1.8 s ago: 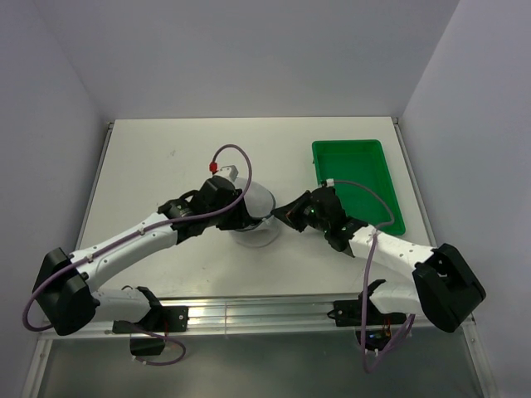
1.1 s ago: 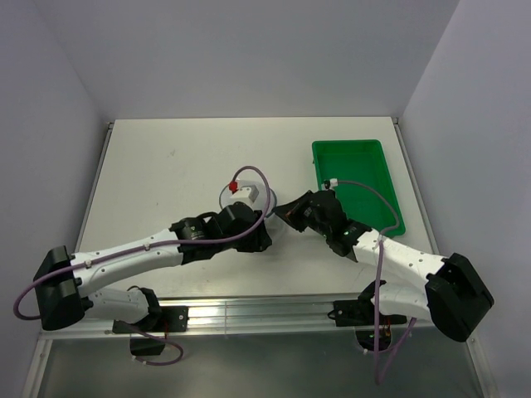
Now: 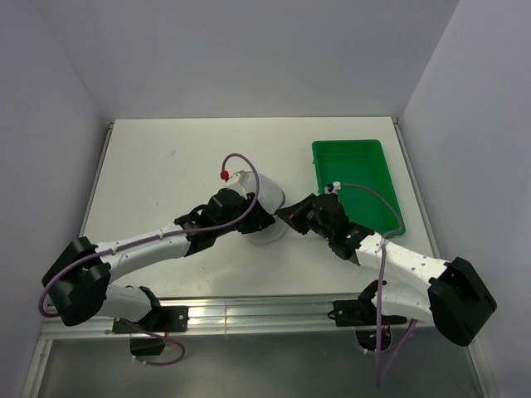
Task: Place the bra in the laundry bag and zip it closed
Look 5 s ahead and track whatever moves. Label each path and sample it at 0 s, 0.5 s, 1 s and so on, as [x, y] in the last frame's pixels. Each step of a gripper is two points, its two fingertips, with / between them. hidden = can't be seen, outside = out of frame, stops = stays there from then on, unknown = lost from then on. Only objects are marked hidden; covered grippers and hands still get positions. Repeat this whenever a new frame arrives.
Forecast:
white mesh laundry bag: [261, 208] [261, 208] [260, 211] [258, 214] [253, 211] [251, 215] [253, 218] [258, 217] [260, 214] [241, 196] [220, 235]
robot's left gripper: [267, 220]/[274, 219] [269, 221]/[272, 220] [268, 222]/[268, 222] [253, 225]/[253, 225] [231, 221]/[231, 221] [242, 230]/[242, 230] [263, 230]/[263, 230] [265, 229]/[265, 229] [242, 221]/[242, 221] [218, 213]/[218, 213] [235, 216]/[235, 216]
robot's right gripper: [277, 212]/[277, 212] [277, 211]/[277, 211] [277, 212]/[277, 212] [279, 210]/[279, 210] [282, 197]/[282, 197] [279, 183]/[292, 190] [268, 217]/[280, 224] [261, 219]/[263, 220] [266, 212]/[266, 212] [259, 196]/[260, 196] [253, 176]/[265, 183]

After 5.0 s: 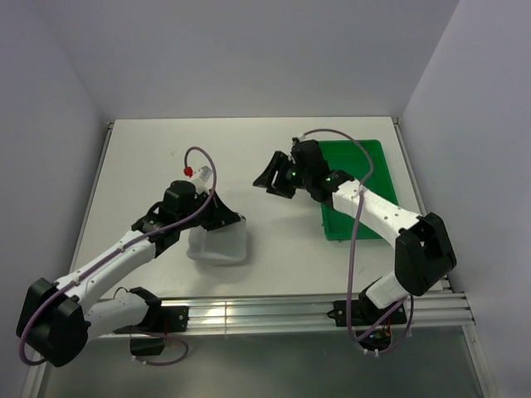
white mesh laundry bag: [218, 239] [227, 229] [247, 209] [243, 212] [244, 205] [248, 196] [233, 200] [256, 192] [245, 197] [242, 198] [256, 228]
robot's left gripper: [238, 217]/[238, 217] [243, 213]/[243, 213] [235, 198]/[235, 198] [240, 225]/[240, 225] [241, 199]/[241, 199] [240, 186]/[240, 186] [232, 182]/[232, 182] [248, 173]/[248, 173] [251, 177]/[251, 177] [255, 184]/[255, 184] [250, 216]/[250, 216]
robot's right gripper: [254, 183]/[266, 190] [251, 201]/[262, 209] [251, 183]/[263, 191] [257, 206]/[270, 213] [255, 218]/[267, 223] [246, 237]/[260, 241] [249, 235]/[264, 240] [252, 230]/[267, 236] [268, 208]/[283, 215] [247, 167]/[263, 173] [250, 179]/[266, 185]

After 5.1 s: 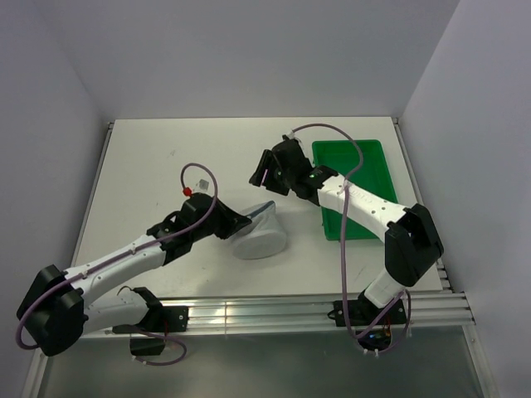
white mesh laundry bag: [258, 232] [261, 239] [266, 247] [273, 260] [273, 259] [273, 253] [274, 247] [275, 239] [271, 219] [261, 186] [203, 168]
robot's left gripper: [249, 220]/[249, 220] [251, 218]/[251, 218] [262, 225]/[262, 225] [272, 237]/[272, 237] [272, 235]/[272, 235] [272, 235]/[272, 235] [272, 235]/[272, 235] [262, 237]/[262, 237] [235, 235]/[235, 235] [219, 203]/[221, 202] [202, 197]/[205, 196]
robot's right gripper: [251, 181]/[267, 186] [262, 174]/[278, 181] [268, 216]/[282, 224] [274, 229]/[286, 239] [276, 228]/[288, 240] [273, 222]/[283, 237] [278, 223]/[278, 223] [282, 217]/[282, 217] [288, 208]/[288, 208] [264, 163]/[264, 163] [210, 146]/[217, 154]

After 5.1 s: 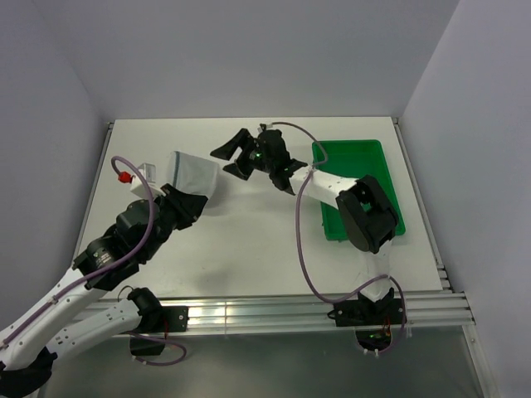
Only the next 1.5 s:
white mesh laundry bag: [192, 177] [178, 178] stops
robot's right gripper: [212, 154]/[223, 167] [230, 132]/[245, 143] [299, 161]/[321, 168] [326, 174]/[350, 182]

